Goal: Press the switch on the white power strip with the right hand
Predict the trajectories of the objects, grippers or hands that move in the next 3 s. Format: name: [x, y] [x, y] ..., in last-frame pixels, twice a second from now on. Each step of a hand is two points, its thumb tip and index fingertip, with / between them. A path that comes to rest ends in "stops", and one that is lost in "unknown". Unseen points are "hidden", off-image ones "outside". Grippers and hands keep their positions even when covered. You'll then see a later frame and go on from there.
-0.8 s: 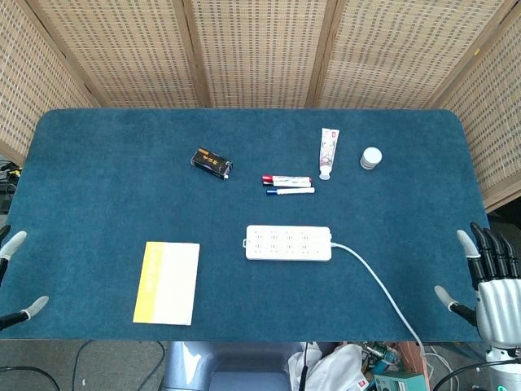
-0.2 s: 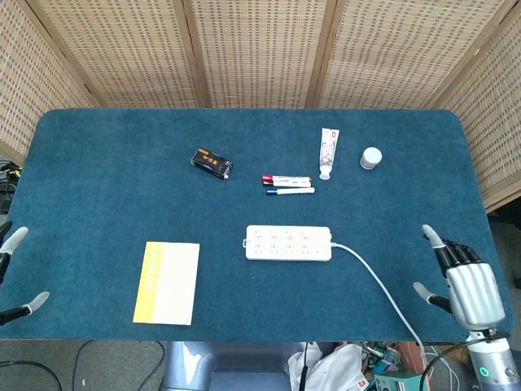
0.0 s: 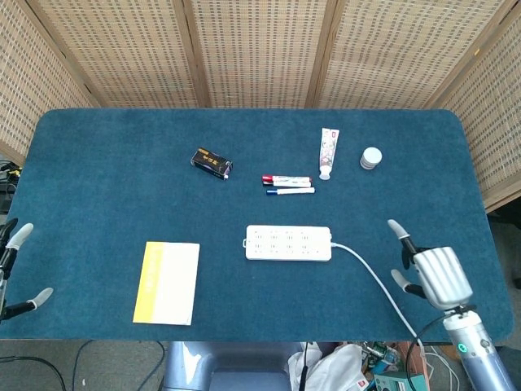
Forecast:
left robot hand: [51, 289]/[32, 225] [55, 283]/[36, 219] stops
right robot hand: [393, 271]/[390, 222] [351, 255]/[334, 241] [331, 257]/[317, 244] [330, 256]/[317, 242] [330, 255]/[317, 241] [329, 256]/[316, 242] [329, 236]/[313, 217]

